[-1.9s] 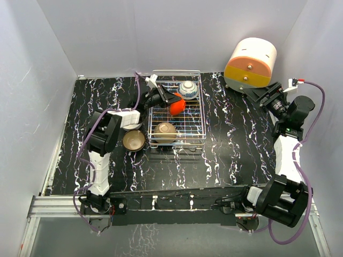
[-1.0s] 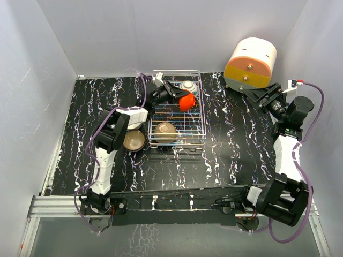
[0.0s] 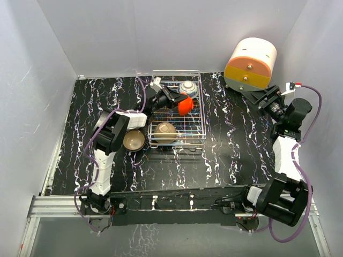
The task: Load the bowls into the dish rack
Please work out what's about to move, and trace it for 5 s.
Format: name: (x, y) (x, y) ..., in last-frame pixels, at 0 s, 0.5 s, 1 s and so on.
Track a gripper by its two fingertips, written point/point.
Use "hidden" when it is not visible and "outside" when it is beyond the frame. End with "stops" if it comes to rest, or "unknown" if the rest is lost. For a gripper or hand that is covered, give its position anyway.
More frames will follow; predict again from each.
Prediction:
robot's left gripper: (187, 97)/(187, 96) (183, 96)/(183, 96) (188, 92)/(188, 92) (187, 96)/(187, 95) (183, 101)/(185, 97) (179, 105)/(183, 101) (170, 105)/(182, 99) (172, 86)/(186, 85) (130, 96)/(150, 96) (73, 101)/(96, 98) (62, 111)/(85, 108)
robot's right gripper: (243, 92)/(247, 99) (243, 92)/(247, 99) (243, 92)/(247, 99) (243, 93)/(246, 100) (243, 93)/(246, 100) (243, 93)/(246, 100) (243, 93)/(246, 100) (242, 94)/(246, 101) (231, 98)/(236, 104) (172, 101)/(181, 101) (118, 111)/(130, 105)

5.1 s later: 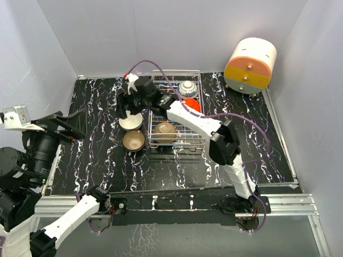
white ribbed bowl: (131, 120) (131, 120) (131, 120) (131, 120) (131, 120) (128, 119) (131, 107) (151, 98) (161, 99) (163, 102) (167, 103)
robot's left gripper: (62, 112)/(85, 109) (66, 119)/(88, 117) (62, 126)/(84, 125) (60, 129)/(82, 128) (57, 132)/(79, 130) (55, 133)/(77, 130) (57, 131)/(79, 129) (63, 125)/(86, 123) (64, 123)/(86, 121) (64, 121)/(87, 119) (65, 120)/(88, 118)
robot's right gripper: (116, 114)/(128, 108) (115, 126)/(127, 118) (116, 134)/(125, 126) (119, 128)/(126, 123) (121, 124)/(122, 123) (115, 124)/(116, 123) (135, 93)/(135, 93) (158, 87)/(159, 88) (162, 93)/(162, 94) (164, 92)/(165, 93) (172, 93)/(172, 94)

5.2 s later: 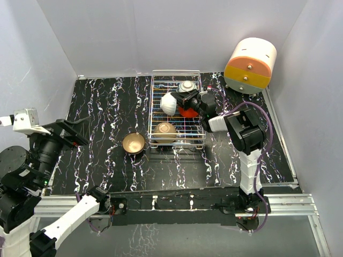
red-orange bowl: (189, 108) (189, 110) (189, 111) (189, 113) (189, 113) (189, 113) (189, 113) (189, 113) (189, 115) (191, 117) (192, 119)
white ribbed bowl: (169, 104) (167, 102) (165, 101) (165, 99) (168, 98) (164, 94) (163, 92) (165, 93) (165, 96) (166, 98) (167, 101)
robot's right gripper: (172, 94)/(172, 94) (163, 89)/(163, 89) (166, 89)/(166, 91) (169, 91)/(169, 92) (173, 92)/(173, 92) (162, 86)/(162, 87) (165, 87)/(165, 87) (166, 93)/(166, 95) (167, 97)/(168, 100) (166, 100)/(169, 107) (167, 105)/(172, 111)

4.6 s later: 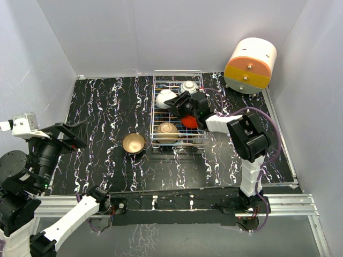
white ribbed bowl: (167, 99) (167, 102) (167, 104) (167, 103) (167, 98) (168, 91) stops
robot's left gripper: (62, 124)/(85, 121) (60, 126)/(83, 123) (56, 128)/(80, 125) (54, 129)/(78, 126) (51, 131)/(76, 126) (48, 132)/(73, 127) (44, 134)/(70, 128) (46, 133)/(71, 128) (32, 131)/(57, 125) (31, 137)/(54, 131) (30, 140)/(53, 133)
robot's right gripper: (166, 102)/(170, 108) (167, 106)/(172, 112) (165, 102)/(171, 106) (158, 96)/(166, 98) (159, 102)/(166, 103) (158, 96)/(166, 97) (157, 90)/(165, 91) (160, 86)/(175, 85) (128, 128)/(143, 116) (126, 158)/(133, 145) (130, 156)/(134, 148)

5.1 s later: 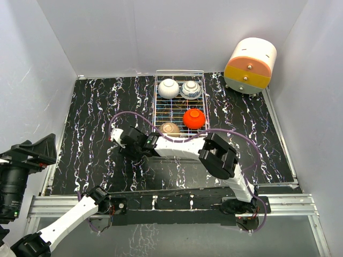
dark bowl with beige interior: hidden hidden (137, 144) (135, 121) (161, 92) (164, 100) (162, 105) (163, 105) (169, 107) (171, 109) (173, 109)
robot's left gripper: (30, 140)/(53, 133) (31, 140)/(53, 134) (30, 140)/(53, 134) (30, 140)/(52, 133) (30, 136)/(53, 130) (30, 135)/(53, 129) (28, 136)/(51, 129) (22, 137)/(44, 131) (23, 137)/(46, 131) (27, 137)/(51, 131) (28, 137)/(52, 130)
robot's right gripper: (131, 156)/(134, 148) (132, 152)/(133, 150) (129, 151)/(130, 150) (131, 125)/(131, 124) (163, 87)/(163, 87) (165, 95)/(165, 95) (164, 97)/(164, 98) (164, 97)/(164, 97) (173, 99)/(173, 100) (175, 101)/(175, 104) (180, 99)/(180, 102)

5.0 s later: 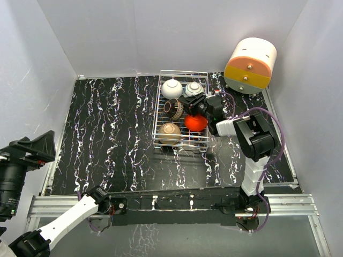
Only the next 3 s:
red-orange bowl: (196, 122) (196, 122) (196, 122) (196, 122) (195, 124) (194, 127) (193, 129)
robot's left gripper: (28, 137)/(52, 130) (28, 137)/(52, 130) (28, 137)/(52, 130) (28, 137)/(52, 130) (28, 136)/(52, 130) (31, 135)/(54, 129) (65, 128)/(89, 125)
robot's right gripper: (180, 99)/(180, 102) (182, 98)/(183, 101) (183, 97)/(185, 100) (184, 97)/(187, 100) (186, 105)/(190, 107) (186, 92)/(192, 94) (180, 101)/(197, 100)

